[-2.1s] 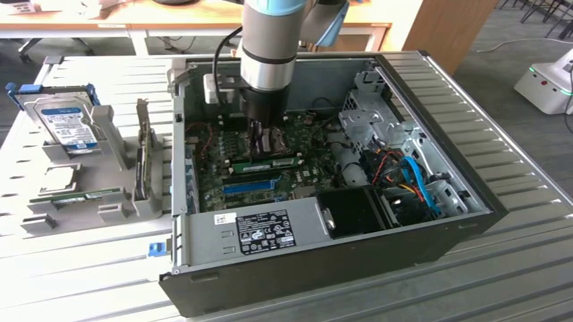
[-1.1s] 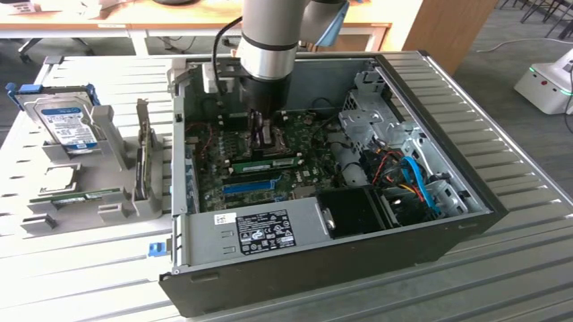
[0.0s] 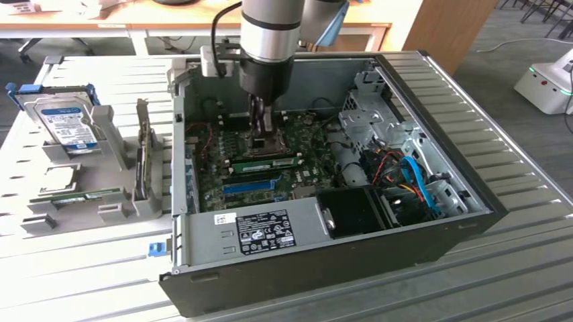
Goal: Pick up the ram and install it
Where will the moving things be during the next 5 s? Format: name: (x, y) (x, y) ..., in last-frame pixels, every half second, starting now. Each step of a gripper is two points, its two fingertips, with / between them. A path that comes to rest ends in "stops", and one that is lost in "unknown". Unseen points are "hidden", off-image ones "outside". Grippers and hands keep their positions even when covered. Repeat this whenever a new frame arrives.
black robot gripper: (259, 148)/(259, 146) (259, 144)/(259, 142) (259, 141)/(259, 139) (259, 137)/(259, 135) (260, 133)/(260, 131) (261, 131)/(261, 129) (261, 131)/(261, 129) (263, 131)/(263, 129) (267, 130)/(267, 128) (273, 129)/(273, 127) (275, 129)/(275, 127)

